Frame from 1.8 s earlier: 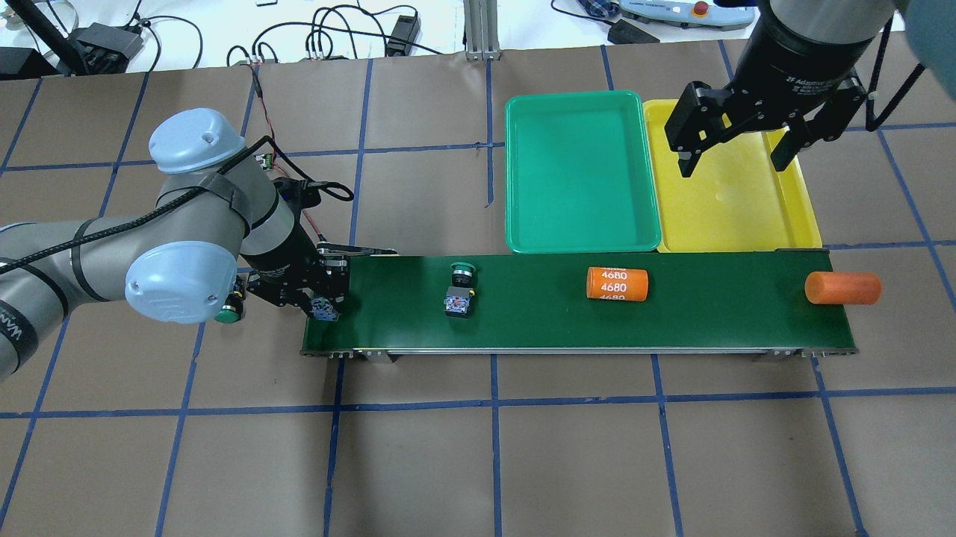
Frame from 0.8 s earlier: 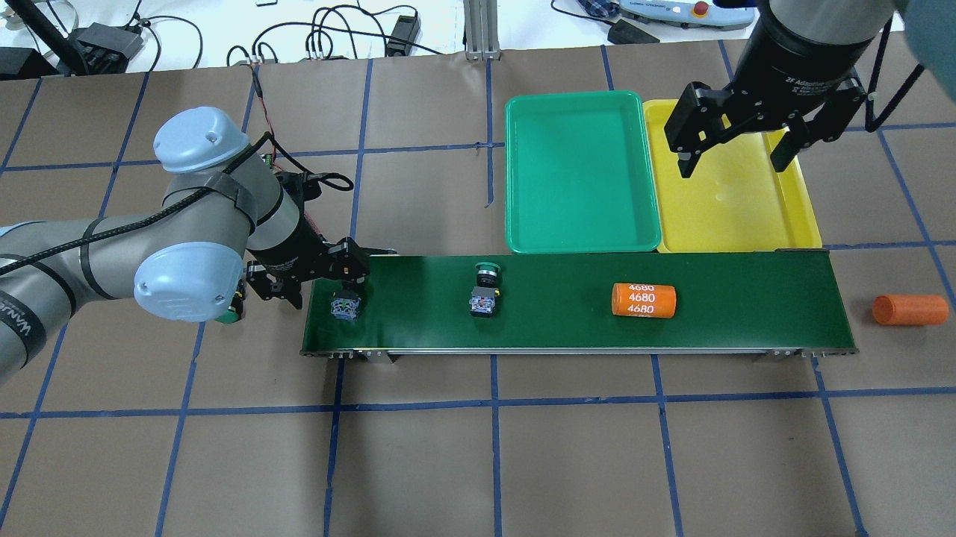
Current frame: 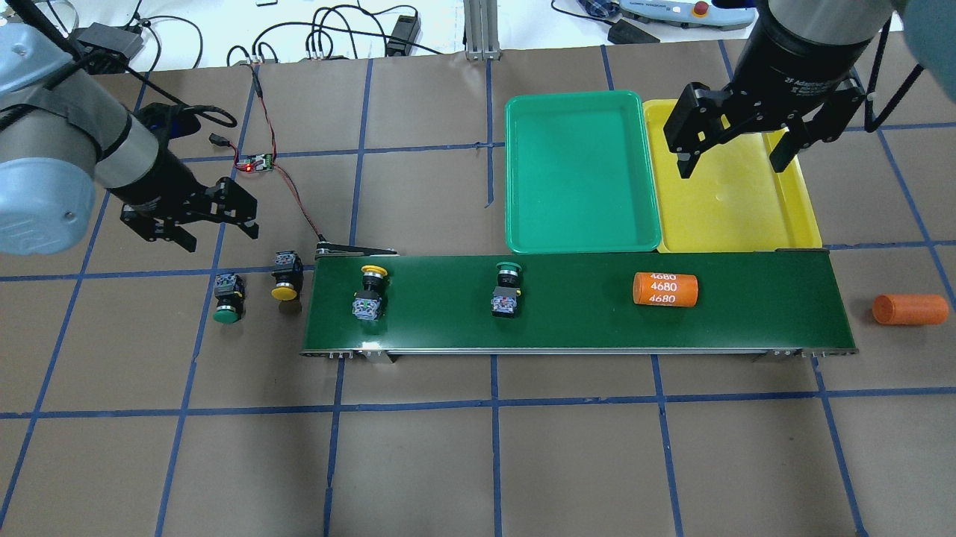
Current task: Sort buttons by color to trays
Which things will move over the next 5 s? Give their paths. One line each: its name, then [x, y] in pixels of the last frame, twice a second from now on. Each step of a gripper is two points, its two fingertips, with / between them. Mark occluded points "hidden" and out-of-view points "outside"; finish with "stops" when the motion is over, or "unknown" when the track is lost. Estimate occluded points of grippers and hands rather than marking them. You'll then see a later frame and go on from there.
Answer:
orange cylinder marked 4680: [665, 289] [679, 292] [693, 291] [707, 291] [722, 289] [736, 289] [751, 289] [766, 289] [781, 288] [796, 288] [810, 288]
green push button: [506, 289] [519, 289] [533, 289] [547, 289] [561, 289] [575, 289] [589, 288] [604, 288] [618, 288] [632, 288] [647, 288]
yellow push button: [369, 292] [382, 292] [395, 292] [408, 292] [423, 292] [436, 292] [449, 292] [463, 292] [478, 292] [493, 292] [507, 292]
green push button: [227, 298] [227, 298] [227, 298] [226, 299] [227, 298] [248, 282] [270, 267] [295, 273] [322, 292] [335, 294] [350, 294]
robot's left gripper: [199, 248]/[256, 236] [163, 268]/[216, 261] [181, 282]/[231, 276] [196, 293]/[243, 287] [217, 299]/[243, 295] [214, 282]/[236, 278] [245, 259]/[269, 254] [303, 270]/[328, 267] [318, 289]/[342, 286] [310, 287]/[353, 283] [269, 250]/[327, 243]
robot's right gripper: [686, 171]/[770, 166] [686, 170]/[771, 165] [685, 170]/[770, 165] [684, 172]/[768, 168] [688, 177]/[771, 171] [697, 182]/[776, 178] [695, 214]/[763, 213] [671, 243]/[735, 245] [646, 250]/[705, 254] [632, 254]/[688, 262] [634, 260]/[690, 269]

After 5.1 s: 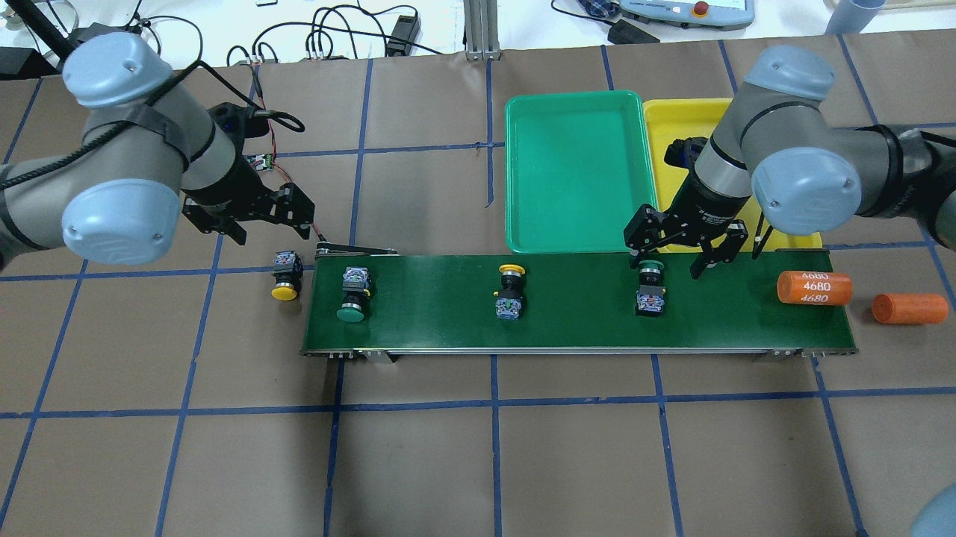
orange cylinder marked 4680: [814, 288] [830, 288] [846, 289] [880, 312] hidden hidden hidden [884, 359] stops
green push button: [650, 288] [665, 288] [672, 288] [676, 241] [637, 208] [607, 187] stops
yellow push button: [509, 292] [525, 292] [537, 292] [552, 292] [566, 292] [581, 292] [595, 292] [608, 292] [622, 292] [637, 291] [651, 291]
green push button: [354, 294] [368, 294] [382, 294] [395, 294] [410, 294] [424, 294] [437, 294] [451, 294] [465, 294] [478, 294] [491, 294]
yellow push button: [285, 276] [285, 276] [285, 276] [285, 276] [285, 276] [284, 272] [266, 249] [277, 252] [299, 273] [320, 292] [329, 296]
robot's left gripper: [247, 241]/[305, 235] [201, 244]/[257, 236] [228, 256]/[279, 244] [247, 270]/[295, 258] [263, 276]/[307, 263] [281, 276]/[304, 269] [260, 252]/[281, 246] [276, 253]/[300, 250] [309, 283]/[333, 281] [313, 289]/[336, 288] [310, 291]/[343, 288]
robot's right gripper: [634, 263]/[690, 272] [634, 272]/[688, 283] [657, 287]/[682, 291] [664, 238]/[689, 242] [616, 177]/[638, 181] [597, 180]/[630, 185] [617, 170]/[670, 175] [632, 222]/[691, 224] [630, 259]/[688, 265] [625, 269]/[682, 277] [626, 288]/[683, 296]

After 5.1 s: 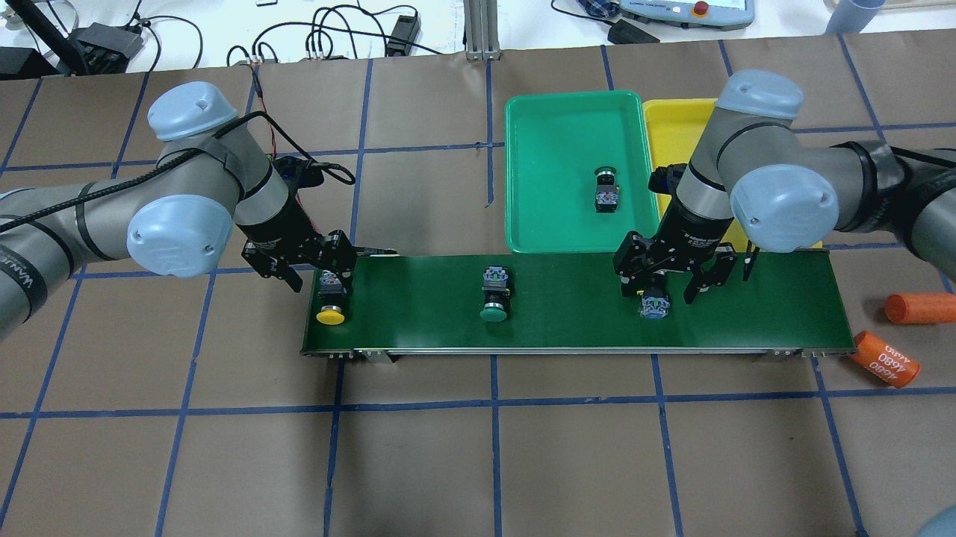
yellow push button: [654, 291] [681, 260] [708, 230] [730, 219] [751, 208] [754, 206] [754, 206] hidden hidden hidden hidden
green push button: [494, 294] [508, 294] [522, 294] [537, 294] [552, 294] [567, 293] [582, 292] [597, 292] [611, 292] [625, 292] [640, 292]
yellow push button: [332, 297] [346, 297] [359, 297] [374, 297] [388, 297] [402, 297] [416, 297] [431, 297] [445, 297] [458, 297] [473, 297]
robot's left gripper: [304, 288]/[348, 285] [256, 238]/[316, 236] [187, 211]/[263, 208] [188, 218]/[267, 212] [190, 219]/[268, 214] [186, 221]/[265, 216] [187, 222]/[266, 216] [185, 223]/[263, 218] [187, 228]/[265, 224] stops
robot's right gripper: [628, 291]/[684, 298] [654, 298]/[686, 301] [693, 234]/[720, 236] [732, 199]/[756, 199] [745, 202]/[780, 201] [745, 194]/[800, 193] [715, 245]/[773, 249] [676, 262]/[732, 269] [664, 268]/[718, 276] [657, 266]/[709, 277] [657, 268]/[711, 279]

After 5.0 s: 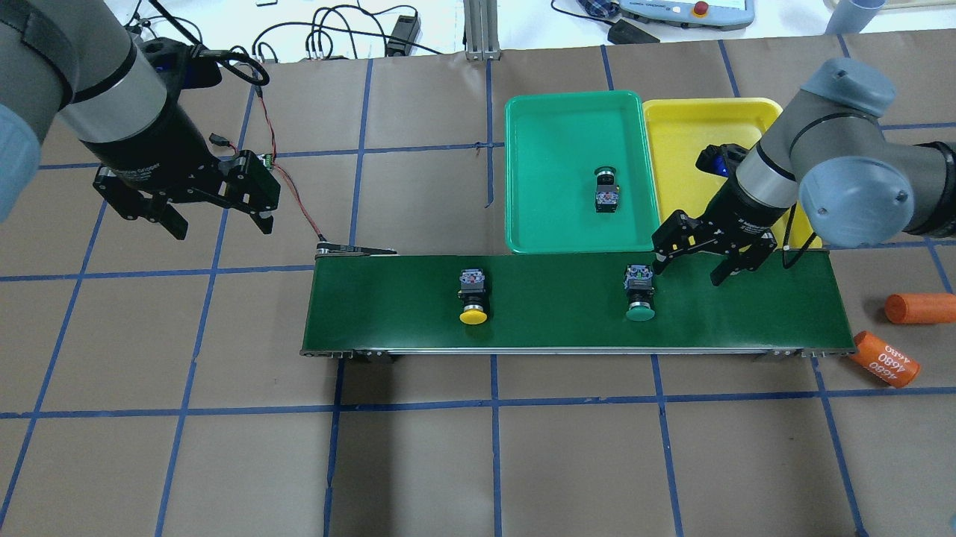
green push button: [639, 292] [654, 292] [668, 292] [683, 292] [704, 284] [727, 264] [656, 190] [583, 189] [569, 203] stops
yellow push button: [472, 297] [487, 297] [501, 297] [516, 297] [530, 296] [546, 295] [560, 295] [575, 295] [590, 295] [603, 295] [617, 295]
robot's left gripper: [188, 233]/[266, 228] [193, 239]/[271, 233] [194, 243]/[272, 237] [194, 244]/[272, 238] [193, 244]/[271, 238] [193, 245]/[271, 240] [193, 245]/[271, 240] [193, 245]/[270, 240] [197, 254]/[274, 248] stops
robot's right gripper: [657, 268]/[710, 279] [658, 268]/[712, 279] [662, 273]/[716, 283] [667, 278]/[722, 287] [676, 285]/[724, 292] [710, 260]/[736, 263] [645, 185]/[670, 186] [572, 186]/[596, 186] [595, 173]/[649, 175] [667, 214]/[726, 216] [682, 252]/[742, 256]

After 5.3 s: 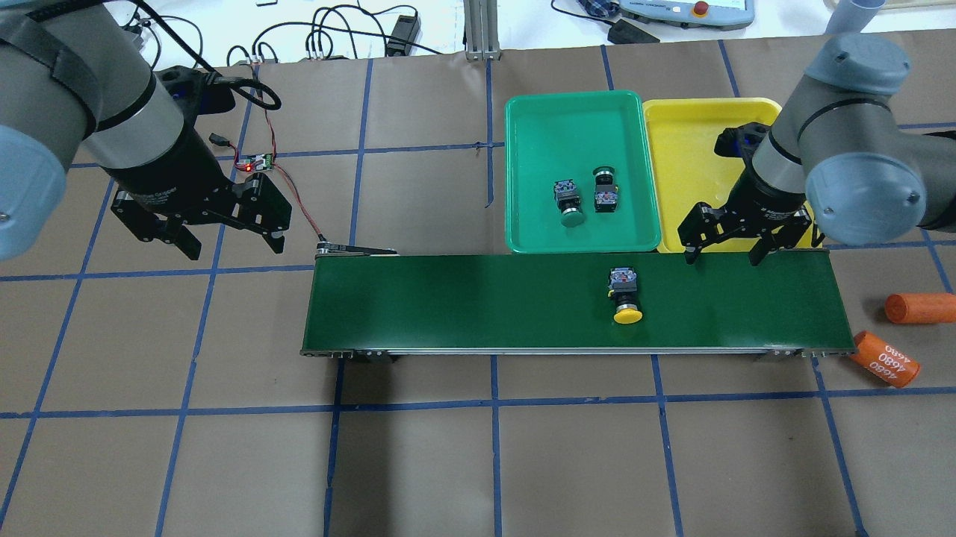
yellow push button: [624, 295] [639, 295] [654, 295] [668, 295] [681, 295] [694, 295] [710, 291] [726, 260] [739, 192] [720, 188] [714, 189]
robot's right gripper: [689, 257]/[748, 260] [686, 265]/[742, 272] [680, 270]/[735, 279] [679, 271]/[734, 280] [678, 271]/[733, 281] [676, 274]/[731, 284] [681, 276]/[725, 284] [714, 249]/[739, 251] [722, 178]/[747, 181] [714, 164]/[738, 167] [714, 144]/[771, 150]

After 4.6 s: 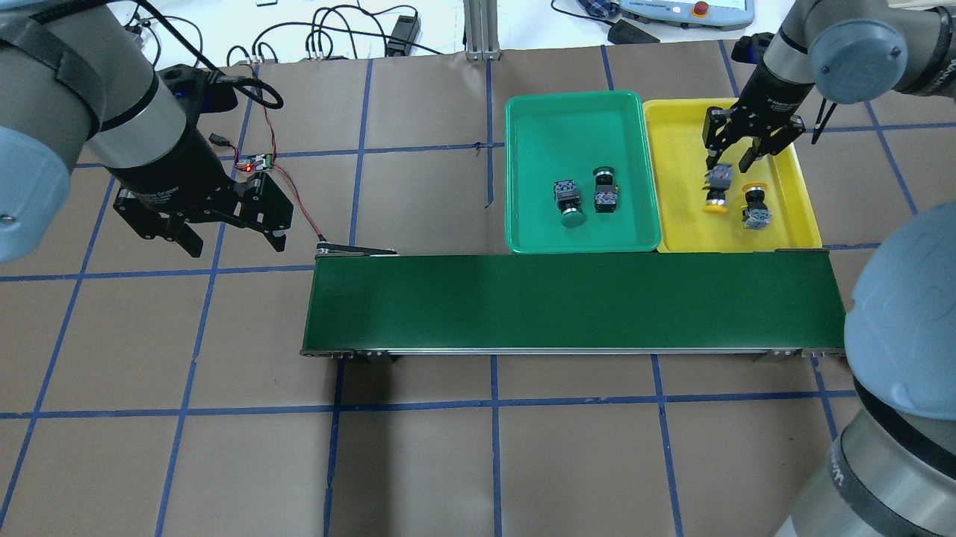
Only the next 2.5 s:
robot's right gripper: [712, 163]/[741, 166] [715, 143]/[773, 148] [701, 197]/[777, 196] [711, 163]/[800, 160] [685, 133]/[770, 132] [670, 142]/[750, 138]

